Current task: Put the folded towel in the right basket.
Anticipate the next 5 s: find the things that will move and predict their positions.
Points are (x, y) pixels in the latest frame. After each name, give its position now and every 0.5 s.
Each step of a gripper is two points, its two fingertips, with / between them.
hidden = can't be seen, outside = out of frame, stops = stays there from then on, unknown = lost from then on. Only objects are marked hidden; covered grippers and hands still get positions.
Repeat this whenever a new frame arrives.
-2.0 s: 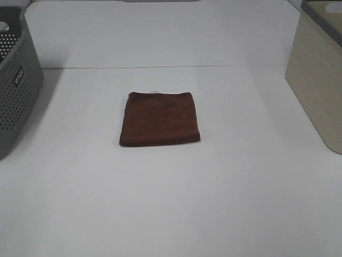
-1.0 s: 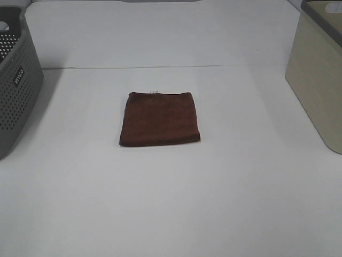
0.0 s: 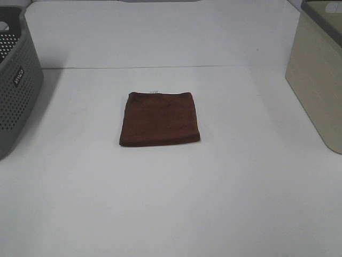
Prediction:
folded brown towel: (160, 119) (160, 119) (160, 119) (160, 119) (160, 119) (160, 119) (160, 119) (160, 119) (160, 119) (160, 119) (152, 119)
black robot gripper: outside outside outside outside outside outside outside (221, 62)/(247, 67) (204, 82)/(230, 90) (185, 104)/(212, 114) (166, 116)/(188, 120)

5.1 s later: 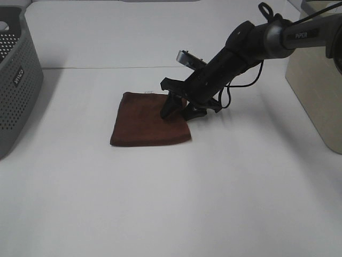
folded brown towel: (151, 119) (149, 119) (199, 94) (250, 64) (302, 33) (330, 28) (333, 23) hidden hidden hidden hidden
black robot gripper: (163, 117)/(184, 120) (173, 120)/(177, 119) (198, 75)/(201, 74) outside outside outside outside outside outside outside outside

